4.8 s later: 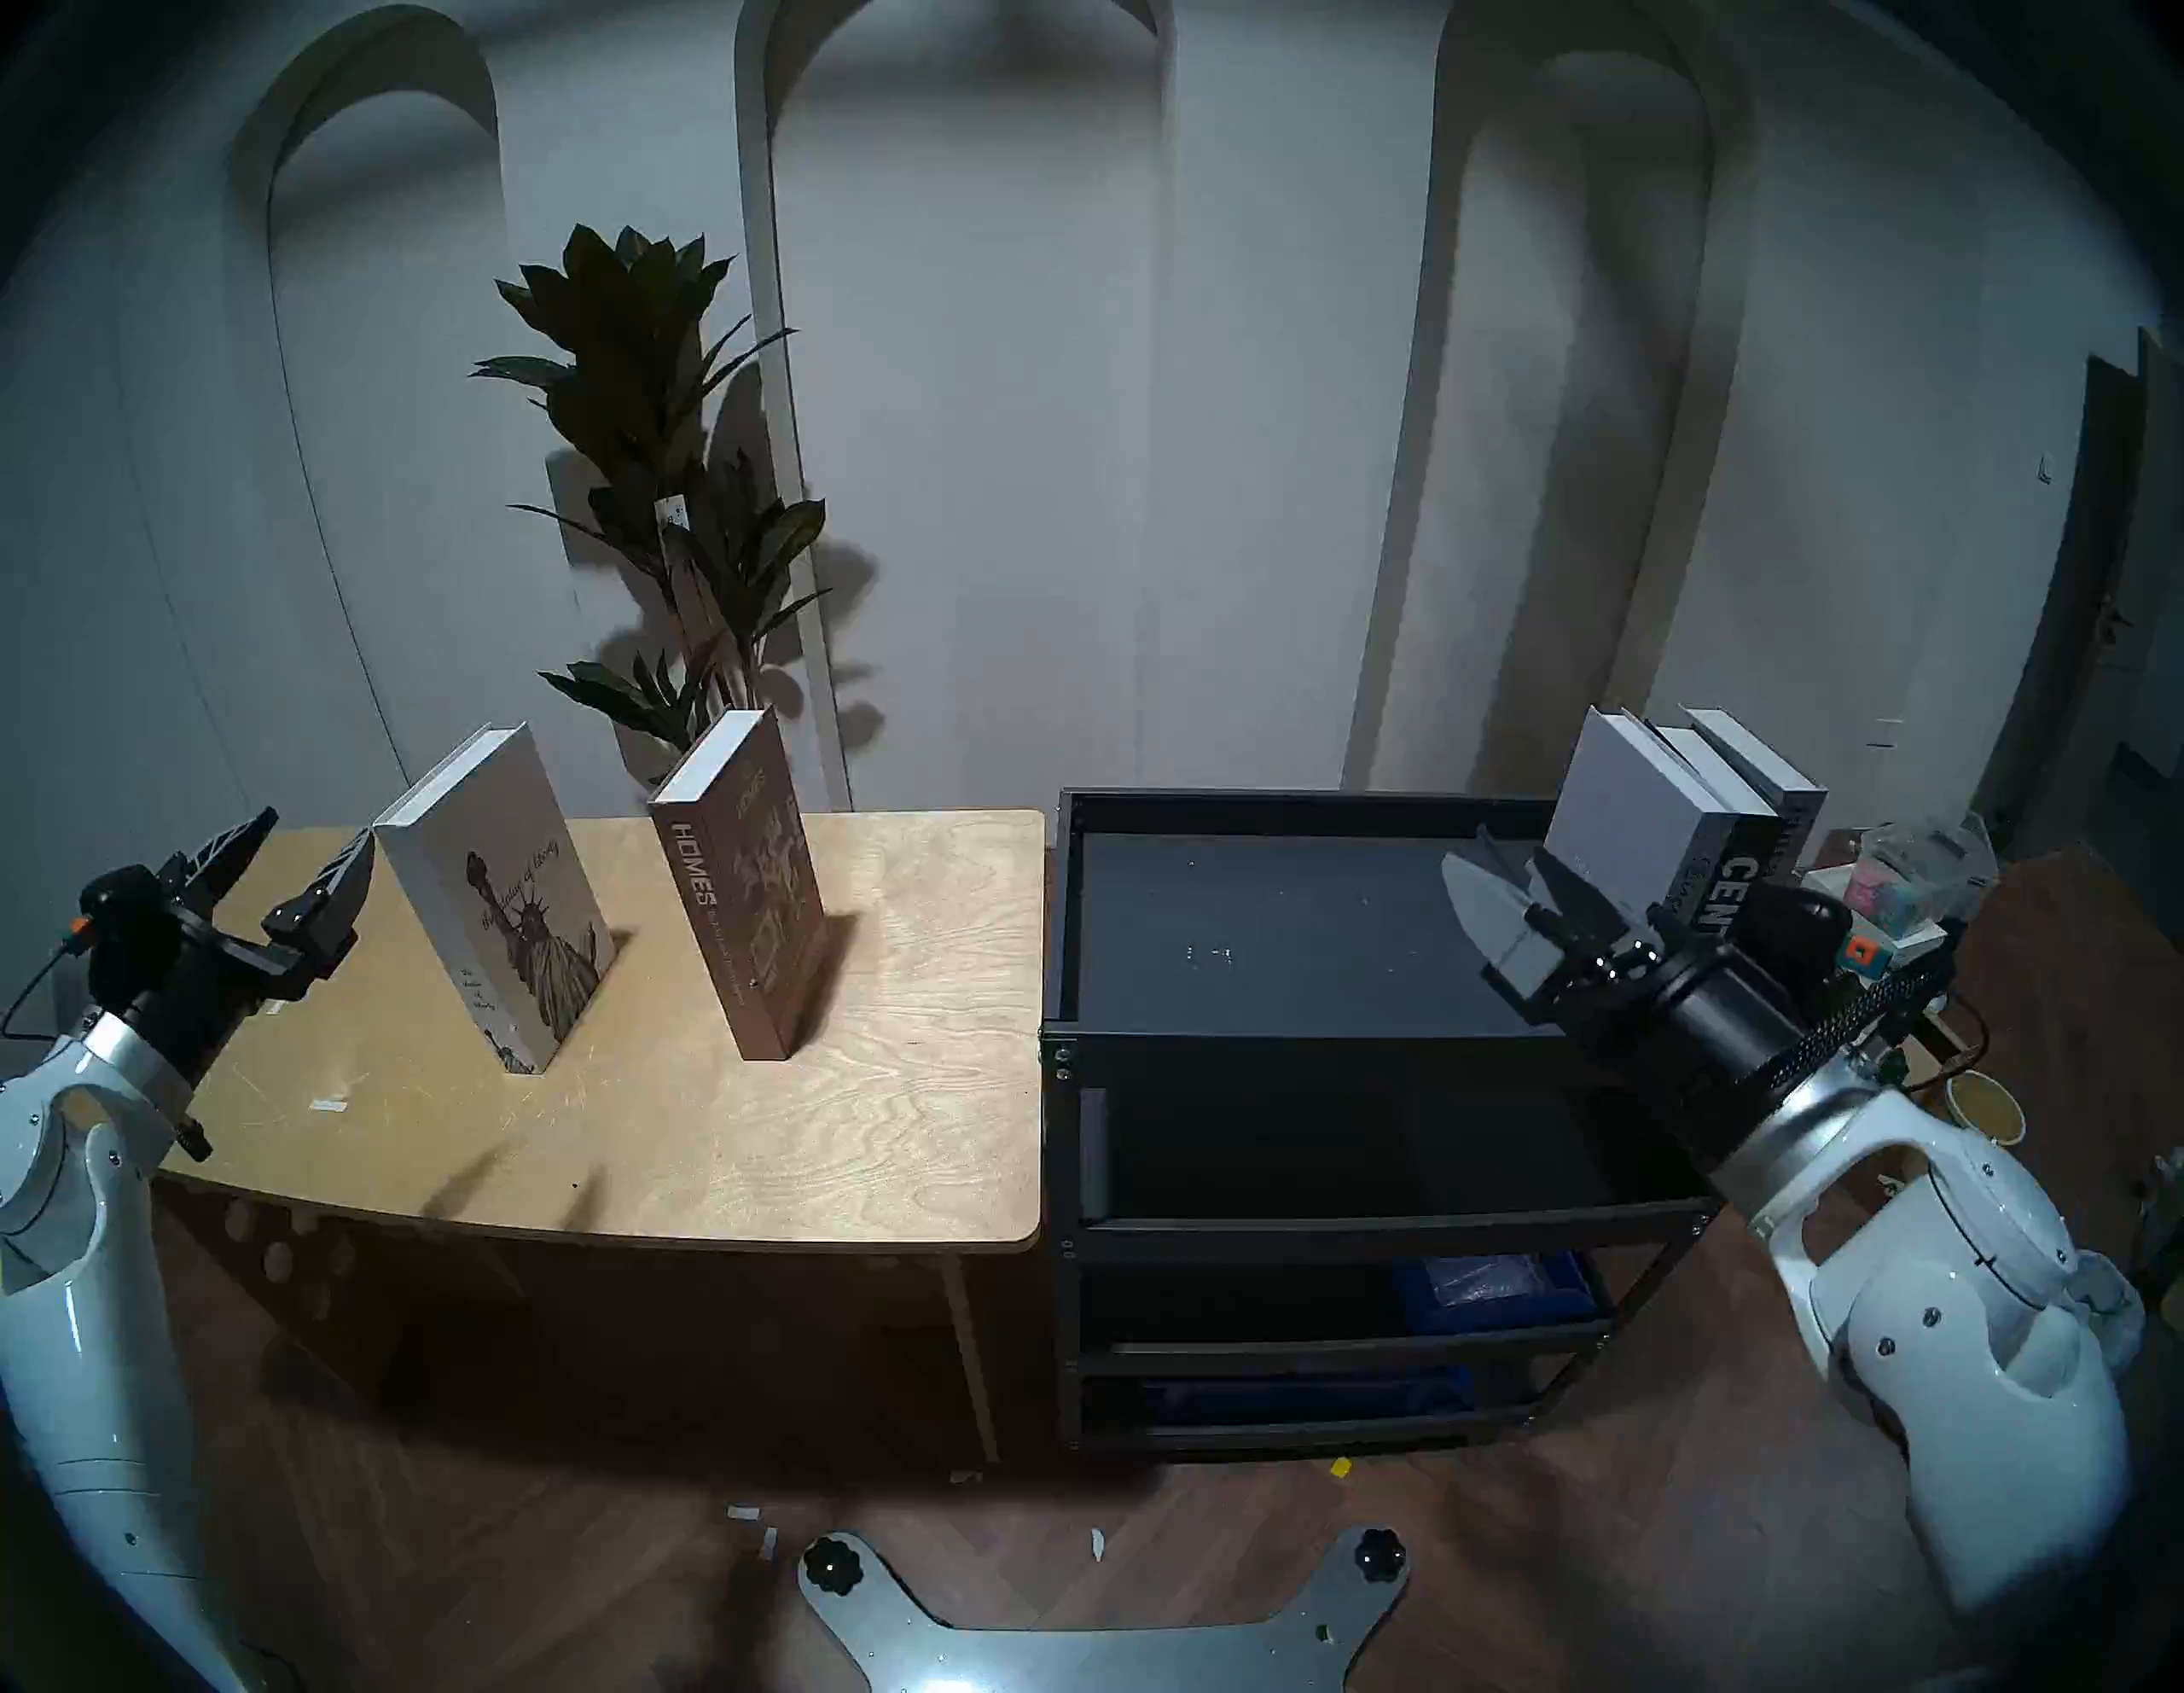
white Statue of Liberty book: (498, 894) (498, 894) (498, 894) (498, 894) (498, 894) (498, 894) (498, 894) (497, 887) (495, 880) (457, 778) (446, 619)
robot's left gripper: (258, 826)/(348, 844) (308, 859)/(394, 875) (365, 813)/(454, 830) (330, 797)/(420, 812) (335, 780)/(423, 793) (350, 781)/(436, 795) (364, 795)/(449, 808) (383, 798)/(465, 813) (411, 794)/(443, 799) (350, 667)/(385, 669) (291, 510)/(327, 509)
robot's right gripper: (1509, 868)/(1433, 865) (1513, 982)/(1435, 982) (1537, 1012)/(1456, 1018) (1508, 1010)/(1424, 1022) (1506, 994)/(1417, 1005) (1482, 992)/(1389, 1003) (1444, 979)/(1348, 991) (1417, 961)/(1320, 972) (1424, 942)/(1325, 951) (1419, 944)/(1320, 955) (1409, 962)/(1310, 975)

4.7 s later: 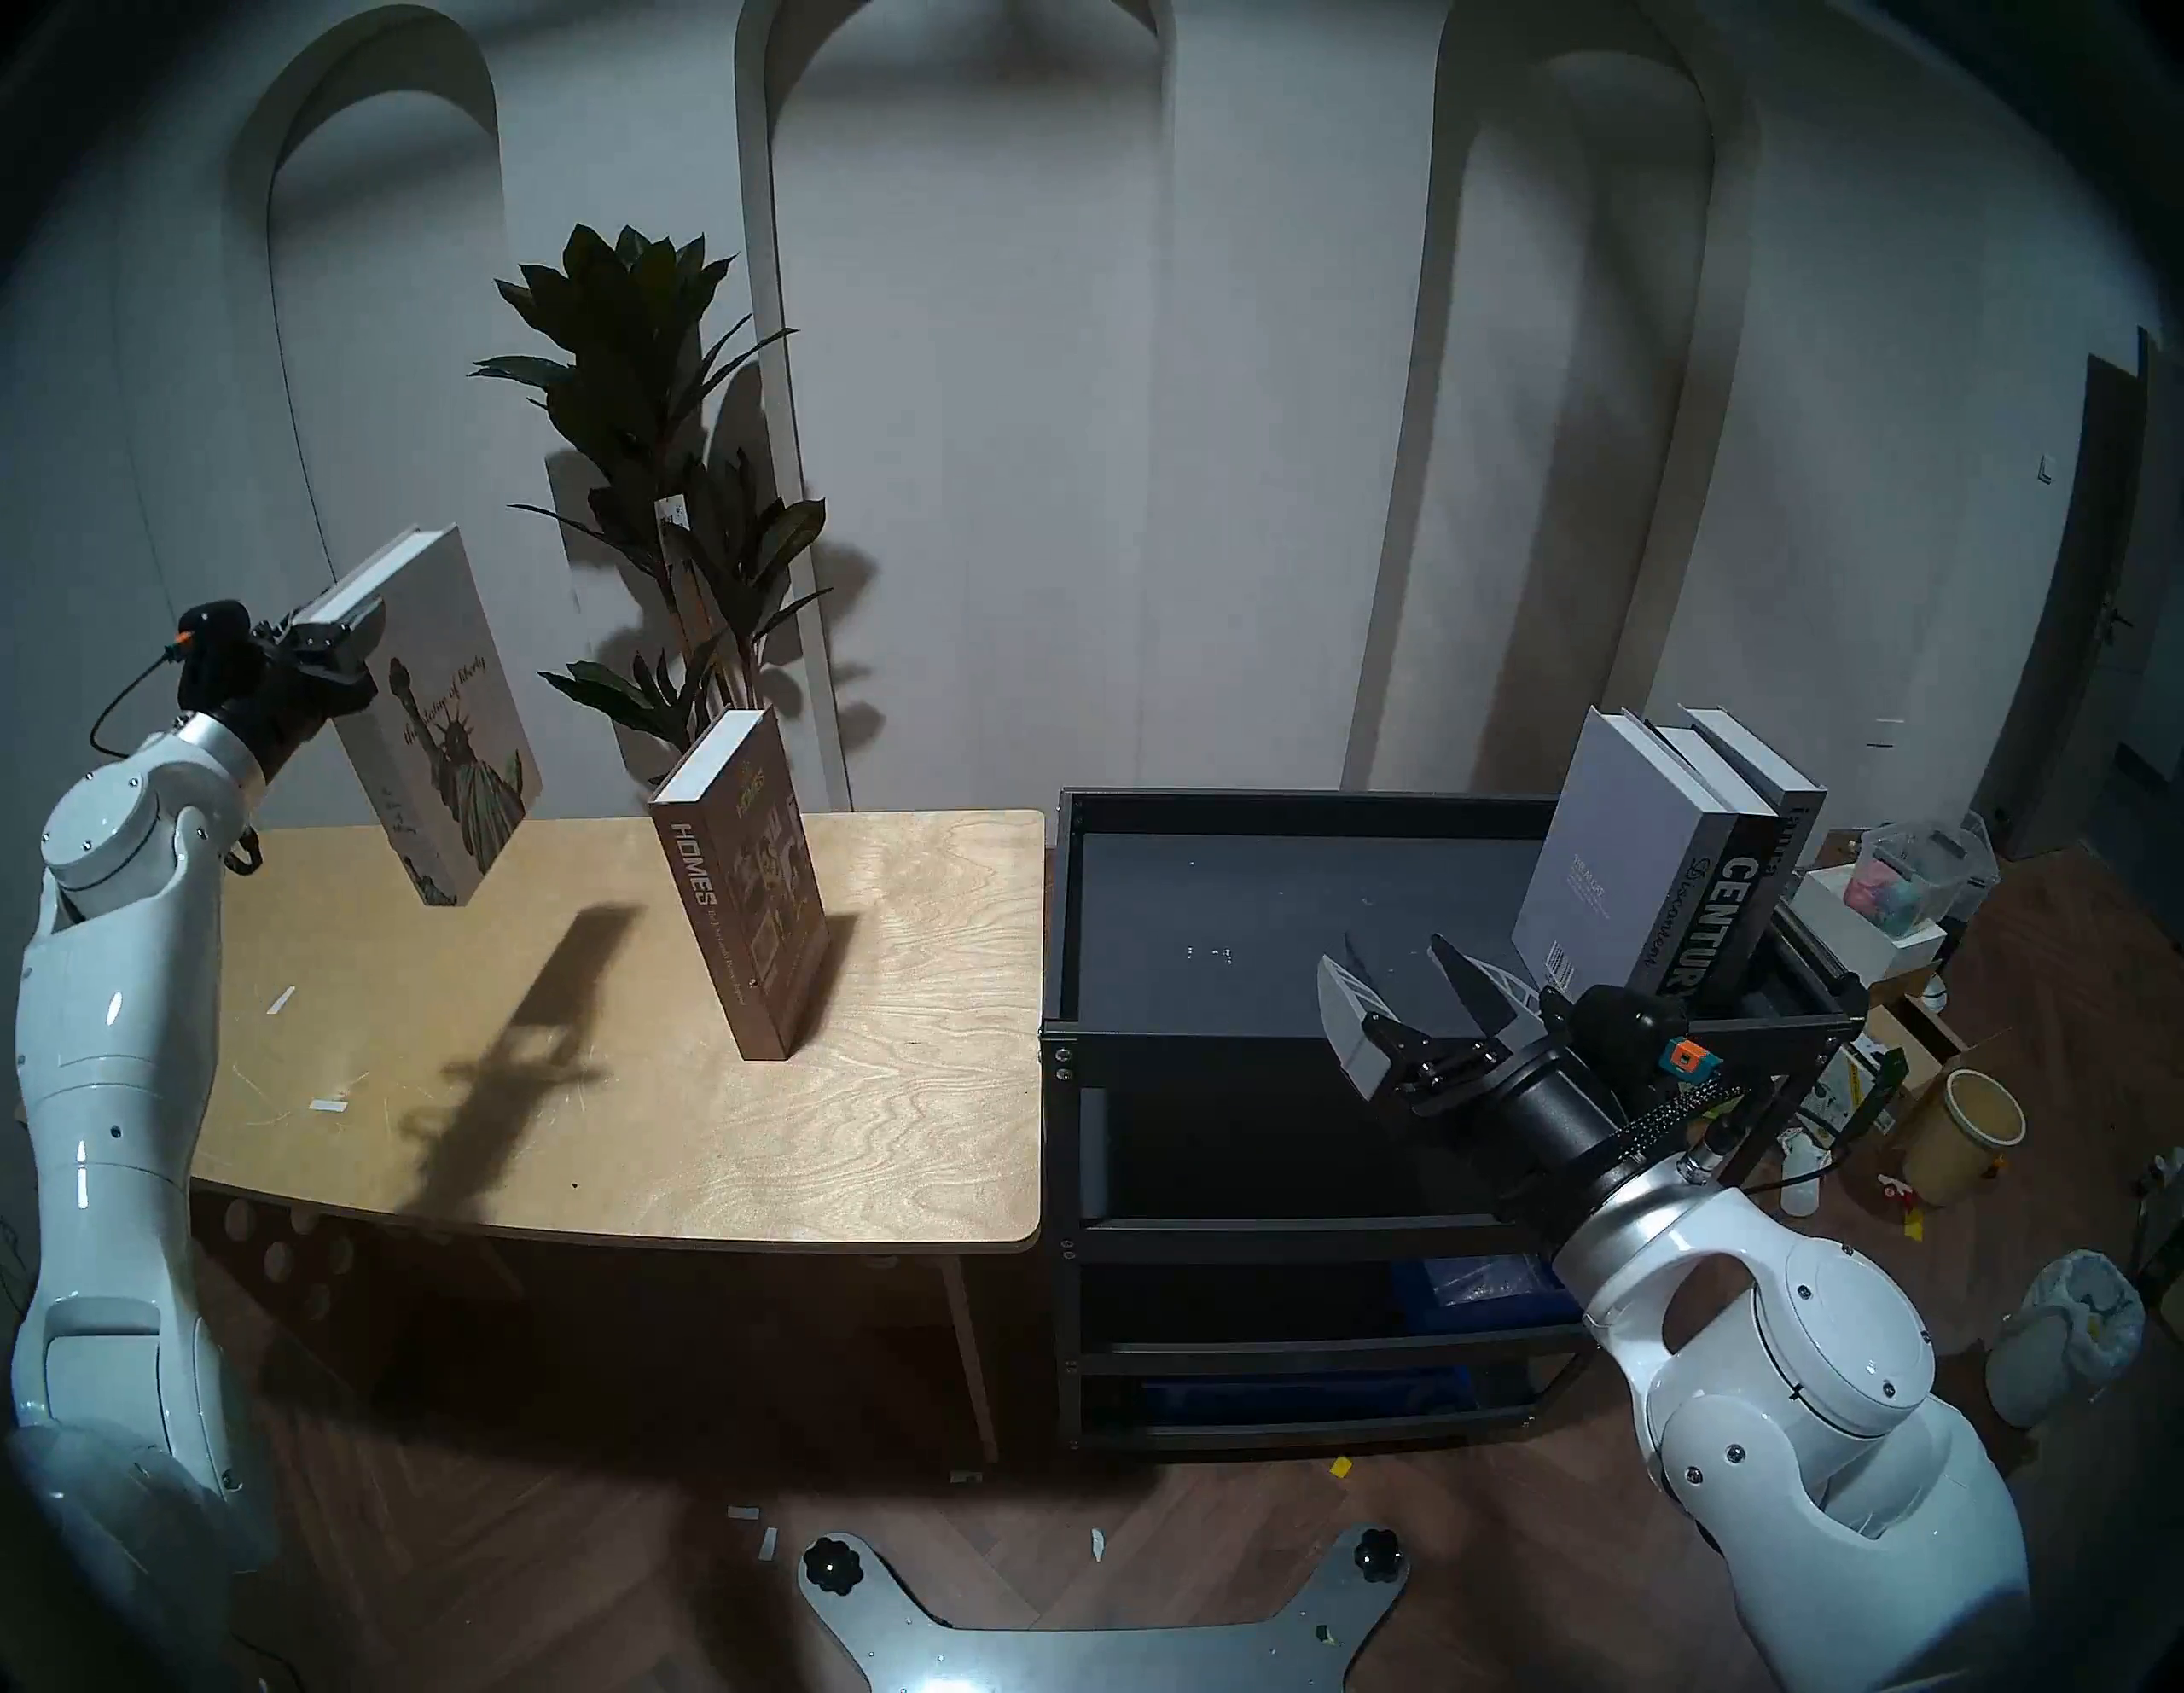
white Statue of Liberty book: (427, 710) (459, 559) (562, 433) (730, 393) (806, 422) (843, 452) (880, 482) (881, 484) (868, 519) (866, 620) (846, 609)
robot's left gripper: (314, 594)/(350, 596) (286, 440)/(320, 437) (442, 264)/(481, 260) (648, 183)/(693, 179) (687, 206)/(736, 198) (761, 237)/(814, 231) (795, 255)/(849, 249) (798, 253)/(853, 245) (753, 272)/(807, 263) (795, 460)/(845, 454) (744, 486)/(797, 479)
robot's right gripper: (1414, 950)/(1315, 961) (1407, 973)/(1308, 986) (1379, 1108)/(1283, 1128) (1355, 1221)/(1259, 1254) (1379, 1011)/(1271, 1048) (1327, 883)/(1206, 920) (1205, 823)/(1076, 866) (1073, 823)/(943, 871) (975, 780)/(842, 827) (926, 696)/(792, 737) (924, 645)/(797, 682)

